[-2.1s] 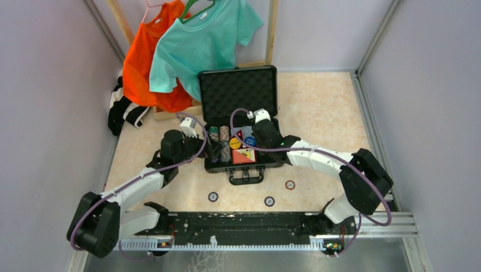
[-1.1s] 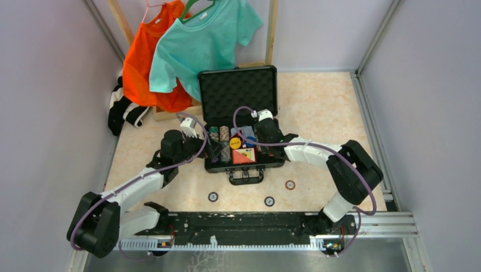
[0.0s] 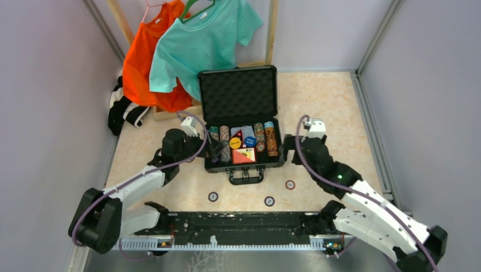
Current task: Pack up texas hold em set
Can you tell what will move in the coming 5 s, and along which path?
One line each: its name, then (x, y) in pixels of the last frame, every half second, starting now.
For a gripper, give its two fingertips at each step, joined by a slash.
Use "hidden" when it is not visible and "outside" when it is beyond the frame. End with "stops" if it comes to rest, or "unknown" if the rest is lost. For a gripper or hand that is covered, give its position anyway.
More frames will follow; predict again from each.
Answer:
robot's left gripper: (211, 143)/(225, 144) (207, 139)/(222, 140) (202, 134)/(219, 133) (203, 136)/(219, 136) (203, 137)/(220, 136) (204, 137)/(220, 137) (204, 138)/(220, 137) (204, 138)/(221, 138) (219, 146)/(233, 147) (240, 143)/(249, 143) (247, 148)/(254, 145)
robot's right gripper: (281, 147)/(304, 147) (285, 179)/(306, 182) (289, 172)/(294, 172) (284, 176)/(297, 177) (284, 183)/(297, 184) (286, 183)/(297, 183) (285, 182)/(293, 182) (282, 176)/(290, 175) (278, 167)/(286, 166) (270, 157)/(278, 156) (258, 151)/(266, 149)

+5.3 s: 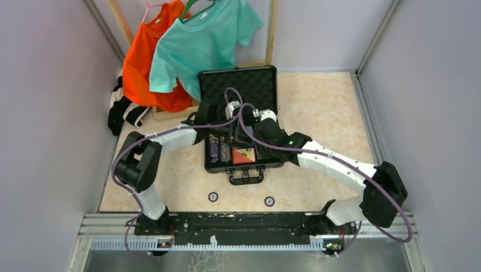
robot's left gripper: (249, 147)/(256, 143) (250, 142)/(255, 137) (251, 146)/(255, 142) (255, 149)/(257, 147) (257, 150)/(257, 150) (254, 148)/(255, 148) (223, 132)/(228, 131) (207, 132)/(213, 130) (208, 134)/(215, 132) stops
robot's right gripper: (258, 151)/(266, 149) (255, 151)/(263, 148) (253, 149)/(261, 147) (251, 151)/(259, 148) (250, 150)/(258, 147) (249, 149)/(258, 146) (250, 148)/(260, 146) (242, 151)/(254, 147) (243, 151)/(253, 148) (242, 152)/(254, 148) (241, 155)/(254, 150)

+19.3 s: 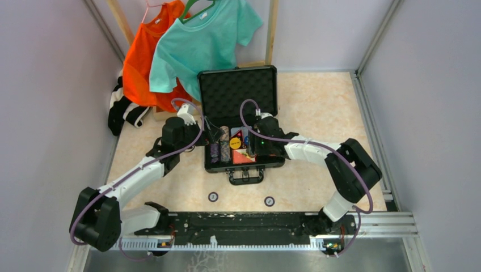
robot's left gripper: (209, 133)/(223, 131) (209, 133)/(223, 131) (209, 133)/(224, 131) (209, 133)/(224, 131) (209, 133)/(224, 131) (210, 133)/(224, 131) (210, 133)/(225, 132) (212, 133)/(226, 132) (225, 133)/(236, 138) (248, 151)/(247, 163) (250, 157)/(249, 160)
robot's right gripper: (248, 151)/(258, 150) (250, 153)/(260, 152) (249, 153)/(257, 152) (252, 151)/(255, 150) (254, 150)/(255, 150) (257, 149)/(257, 149) (266, 147)/(266, 147) (267, 146)/(267, 146) (259, 145)/(259, 145) (252, 147)/(252, 147) (250, 150)/(250, 150)

